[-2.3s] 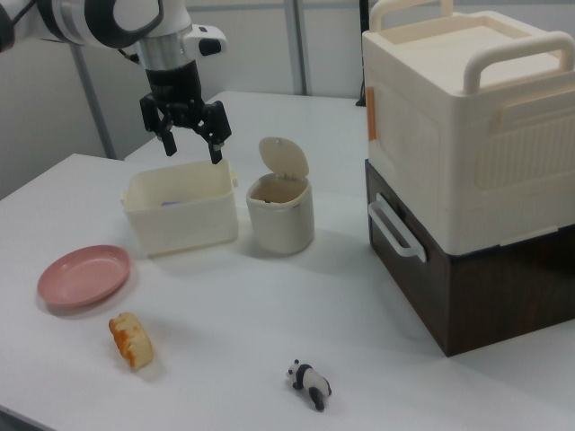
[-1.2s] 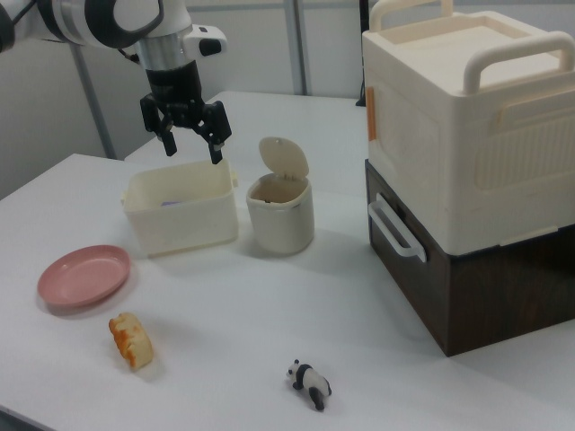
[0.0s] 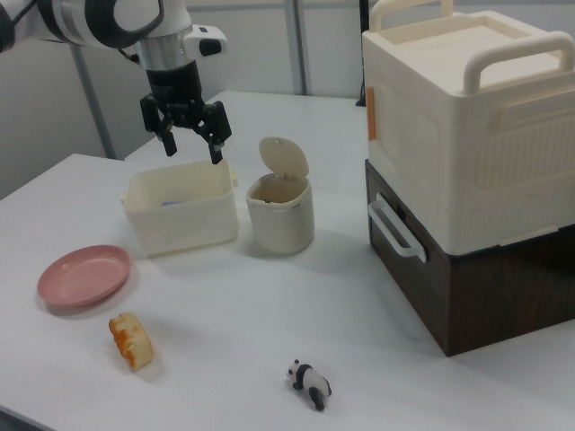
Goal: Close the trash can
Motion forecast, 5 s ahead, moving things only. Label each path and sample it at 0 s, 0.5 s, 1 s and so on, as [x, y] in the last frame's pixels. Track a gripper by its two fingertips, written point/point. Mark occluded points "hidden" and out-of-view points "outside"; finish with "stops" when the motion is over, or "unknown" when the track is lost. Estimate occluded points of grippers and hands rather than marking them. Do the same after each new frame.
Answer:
gripper: [216, 160]/[175, 154] [216, 160]/[175, 154] [217, 160]/[176, 154] [221, 159]/[180, 152] [244, 163]/[203, 155] [247, 170]/[206, 161] stops

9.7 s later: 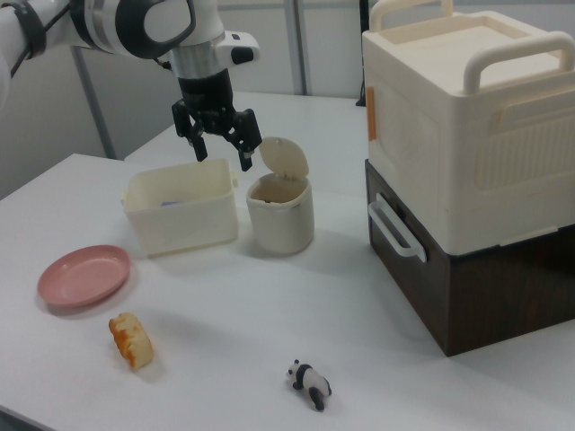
gripper: [246, 167]/[205, 159] [246, 167]/[205, 159] [246, 167]/[205, 159] [246, 167]/[205, 159] [247, 167]/[205, 159] [247, 167]/[206, 159] [239, 163]/[198, 155] [228, 158]/[186, 152] stops

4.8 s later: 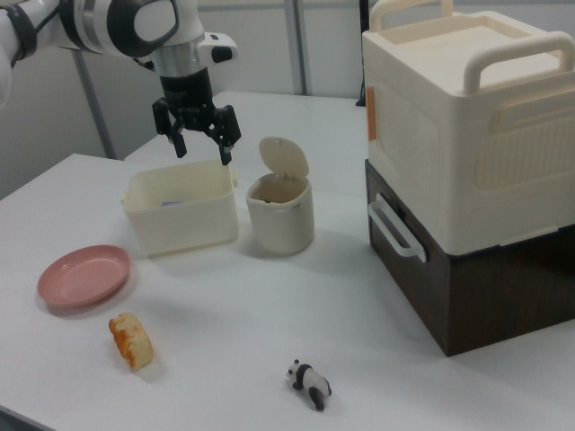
gripper: [226, 162]/[185, 156] [226, 162]/[185, 156] [226, 161]/[185, 156] [226, 161]/[185, 155] [226, 161]/[185, 155] [227, 161]/[185, 155] [228, 161]/[187, 155] [232, 151]/[191, 145] [231, 150]/[192, 144] [227, 139]/[226, 139] [266, 124]/[265, 124]

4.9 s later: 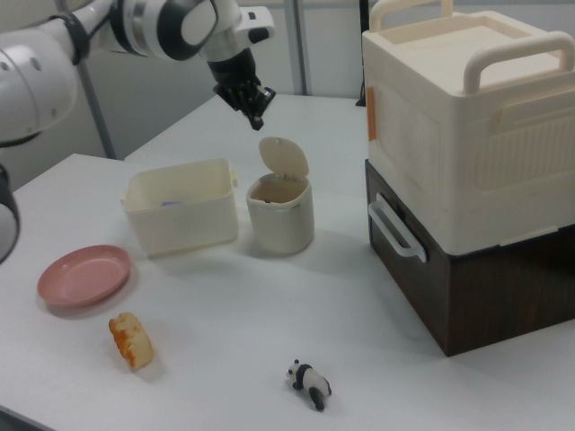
small cream trash can: [281, 200] [281, 200] [281, 200] [281, 202] [281, 204] [281, 206] [281, 211] [281, 213] [280, 213] [280, 211] [280, 208]
gripper: [261, 126]/[261, 126] [284, 117]/[284, 117] [284, 129]/[284, 129] [288, 136]/[288, 136] [283, 146]/[283, 146] [269, 150]/[268, 149] [279, 171]/[278, 171] [283, 195]/[282, 195] [281, 199]/[280, 199] [276, 197]/[276, 197] [277, 187]/[277, 187]

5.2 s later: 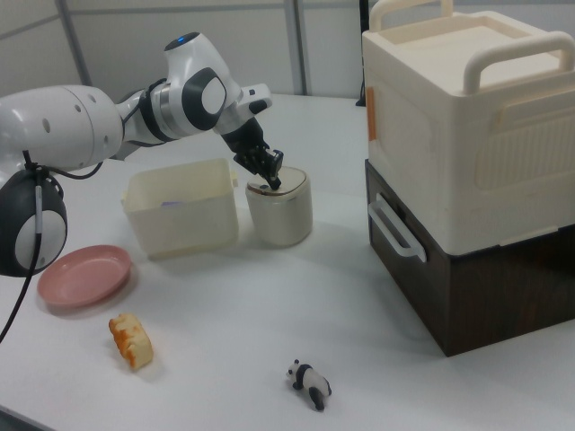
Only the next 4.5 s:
gripper: [278, 185]/[278, 185] [272, 183]/[271, 183] [268, 182]/[268, 182] [269, 187]/[269, 187] [266, 189]/[266, 189] [280, 170]/[280, 170] [259, 163]/[258, 163] [255, 161]/[237, 155] [251, 138]/[212, 127] [228, 133]/[189, 124]

